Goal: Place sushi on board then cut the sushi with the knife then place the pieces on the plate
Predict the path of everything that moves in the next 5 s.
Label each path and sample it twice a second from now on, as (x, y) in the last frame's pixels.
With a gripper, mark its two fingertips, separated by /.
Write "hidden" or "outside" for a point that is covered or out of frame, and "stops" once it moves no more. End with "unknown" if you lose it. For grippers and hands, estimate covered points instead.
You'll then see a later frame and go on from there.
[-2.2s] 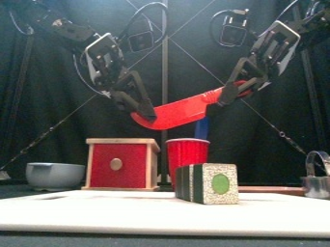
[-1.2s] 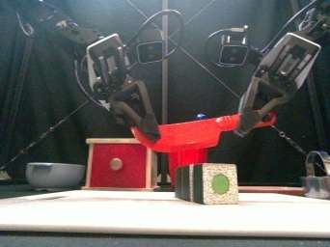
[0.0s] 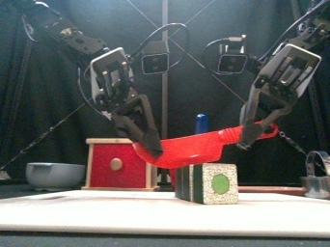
red plastic knife: (200, 147) (203, 158) (204, 170) (203, 177) (204, 177) (207, 173) (207, 155) (206, 141) (207, 146) (208, 151) (210, 159)
toy sushi piece: (217, 184) (214, 183) (204, 183) (200, 183) (201, 183) (203, 183) stops
toy sushi piece: (206, 183) (204, 183) (199, 183) (197, 183) (197, 183) (199, 183) stops
left gripper: (159, 156)/(154, 153) (160, 168)/(155, 164) (161, 177)/(156, 173) (160, 183)/(155, 180) (161, 182)/(156, 178) (162, 178)/(157, 174) (162, 160)/(157, 157) (162, 146)/(157, 142) (162, 150)/(156, 147) (161, 157)/(156, 153) (160, 165)/(155, 161)
right gripper: (244, 146)/(241, 148) (247, 160)/(244, 162) (247, 176)/(245, 177) (244, 183)/(242, 184) (247, 185)/(244, 186) (251, 181)/(249, 183) (252, 162)/(249, 163) (252, 146)/(249, 148) (254, 152)/(251, 154) (257, 157)/(253, 159) (261, 166)/(257, 168)

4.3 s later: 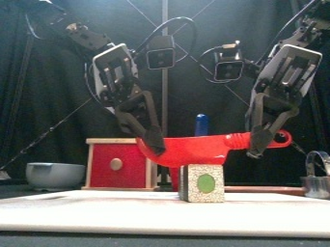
red plastic knife: (208, 148) (209, 156) (211, 164) (212, 164) (213, 133) (214, 131) (214, 138) (213, 142) (212, 152) (215, 165) (218, 165)
toy sushi piece: (204, 183) (205, 183) (206, 183) (207, 184) (207, 184) (207, 184) (208, 184) (208, 184) (207, 184) (209, 184) (214, 185)
toy sushi piece: (200, 183) (200, 183) (201, 183) (202, 183) (202, 183) (202, 183) (202, 183) (202, 183) (202, 183) (205, 184) (210, 184)
left gripper: (162, 154)/(157, 150) (161, 162)/(156, 158) (160, 170)/(155, 166) (160, 170)/(154, 166) (163, 139)/(158, 136) (163, 136)/(158, 132) (162, 144)/(156, 140) (161, 149)/(156, 145) (160, 160)/(154, 156) (156, 172)/(151, 168) (153, 174)/(148, 169)
right gripper: (255, 154)/(252, 156) (259, 163)/(256, 165) (263, 171)/(259, 173) (267, 171)/(263, 173) (267, 139)/(263, 142) (272, 137)/(268, 140) (275, 144)/(270, 147) (275, 148)/(270, 151) (275, 157)/(271, 160) (279, 174)/(274, 176) (289, 173)/(283, 176)

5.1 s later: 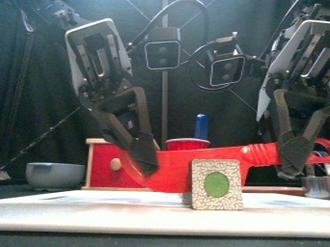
red plastic knife: (219, 165) (219, 140) (218, 116) (217, 98) (215, 108) (219, 126) (221, 138) (223, 150) (223, 164) (223, 178) (223, 180)
left gripper: (153, 174)/(147, 169) (155, 146)/(150, 143) (157, 119)/(152, 116) (159, 99)/(153, 96) (156, 108)/(150, 106) (154, 126)/(147, 122) (153, 139)/(147, 135) (153, 152)/(146, 148) (151, 167)/(145, 162) (148, 182)/(143, 176) (149, 184)/(144, 179)
right gripper: (291, 173)/(285, 176) (286, 149)/(281, 152) (281, 125)/(276, 129) (276, 107)/(272, 111) (275, 117)/(270, 121) (283, 138)/(278, 142) (288, 151)/(283, 154) (293, 163)/(287, 167) (299, 179)/(292, 181) (304, 194)/(297, 196) (306, 198)/(299, 200)

